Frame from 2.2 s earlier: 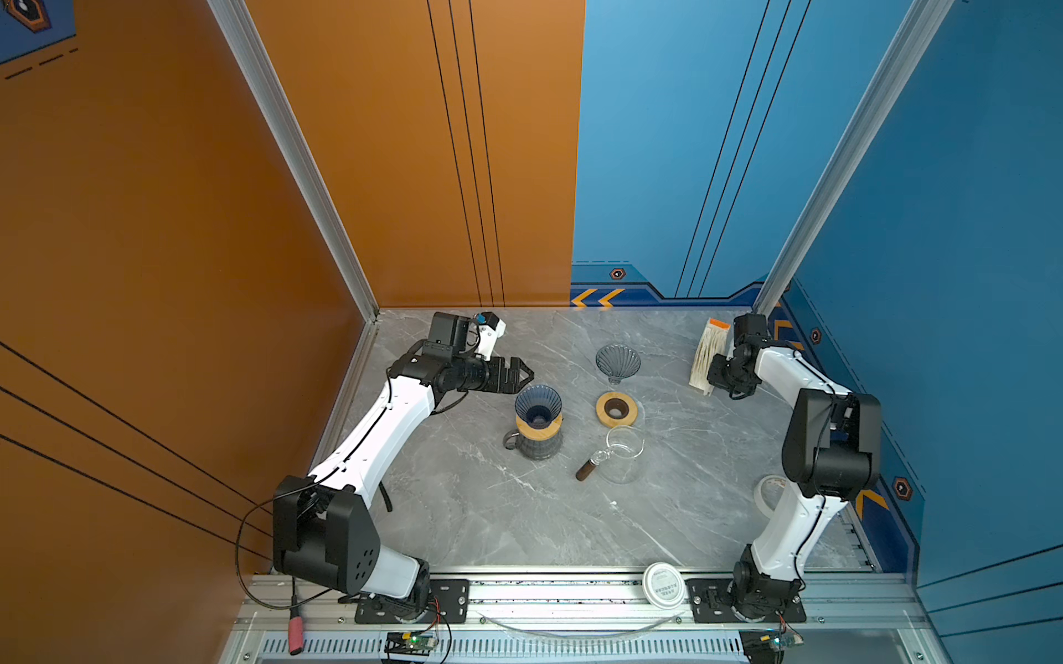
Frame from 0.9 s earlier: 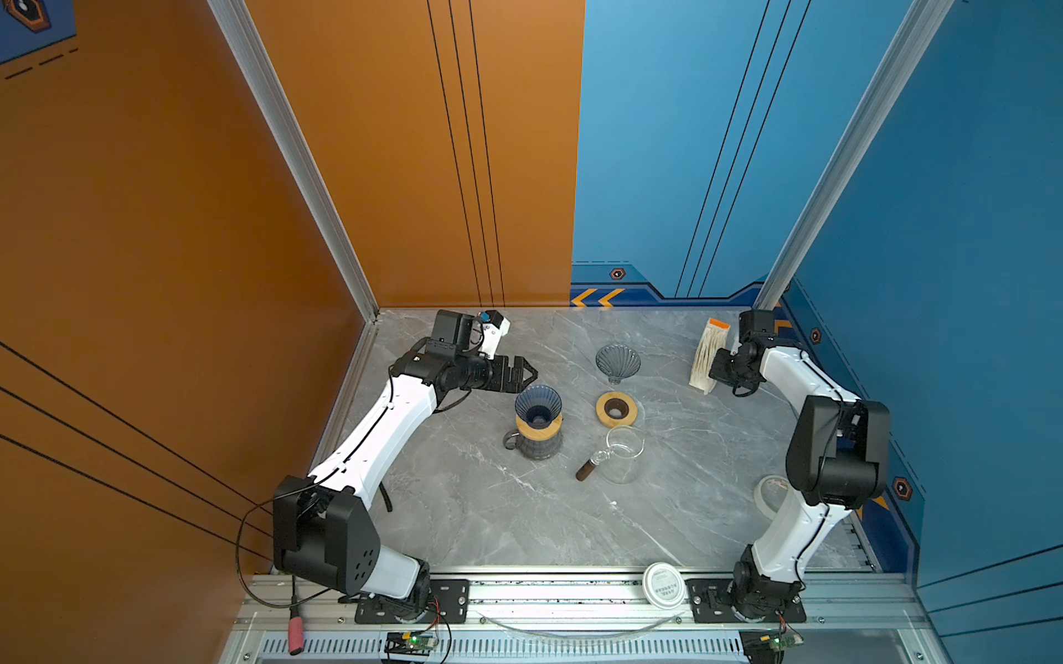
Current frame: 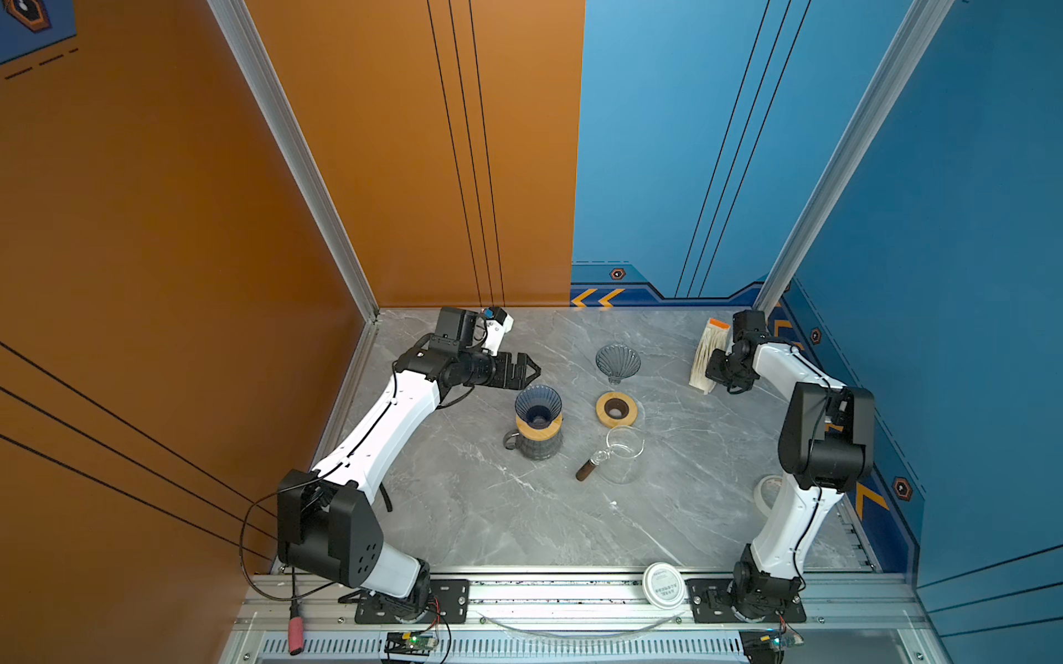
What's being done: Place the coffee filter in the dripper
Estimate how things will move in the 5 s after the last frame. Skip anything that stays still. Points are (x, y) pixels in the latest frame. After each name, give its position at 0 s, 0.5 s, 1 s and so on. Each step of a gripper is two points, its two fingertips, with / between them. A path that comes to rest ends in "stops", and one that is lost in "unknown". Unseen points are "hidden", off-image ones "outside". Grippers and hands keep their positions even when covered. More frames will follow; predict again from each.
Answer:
robot's right gripper: (716, 377)/(718, 378) (718, 376)/(718, 376) (717, 375)/(719, 376) (712, 376)/(719, 379) (716, 375)/(716, 375) (718, 374)/(718, 374) (723, 376)/(728, 378) (720, 360)/(728, 362) (714, 347)/(718, 348) stops

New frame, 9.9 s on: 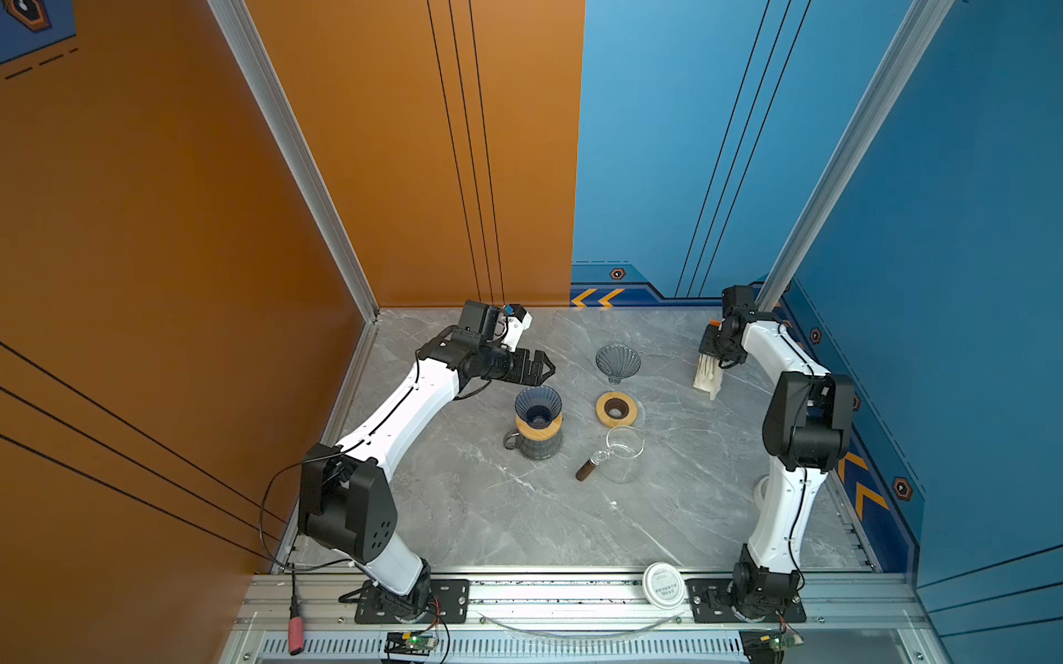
robot's right gripper: (714, 351)/(715, 352) (720, 349)/(720, 349) (716, 352)/(719, 354) (709, 355)/(716, 358) (712, 358)/(721, 361) (706, 388)/(713, 391) (709, 387)/(715, 390) (709, 380)/(714, 382) stops

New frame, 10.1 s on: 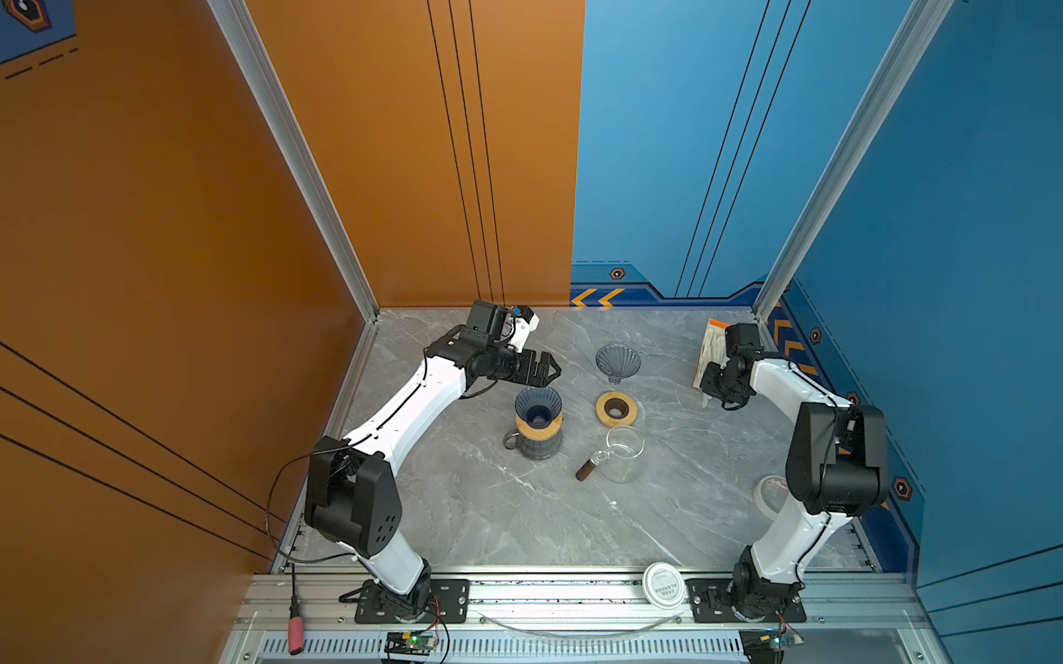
white paper coffee filter: (713, 375) (714, 375) (718, 379) (688, 376) (635, 368) (582, 360) (556, 367) (546, 393) (543, 395) (533, 395) (530, 394)
robot's left gripper: (526, 367)/(560, 373) (528, 367)/(561, 373) (527, 366)/(561, 372) (523, 356)/(558, 364) (515, 364)/(550, 373) (493, 363)/(530, 369) (489, 364)/(527, 368) (489, 367)/(527, 370) (492, 371)/(527, 372) (493, 378)/(526, 375) (499, 392)/(523, 386)
robot's right gripper: (709, 390)/(716, 392) (714, 384)/(715, 384) (716, 383)/(717, 383) (707, 377)/(708, 377) (650, 366)/(651, 366) (590, 350)/(590, 351) (563, 358)/(563, 358) (549, 376)/(549, 376) (543, 388)/(543, 388) (531, 400)/(531, 400) (530, 402)/(531, 402)

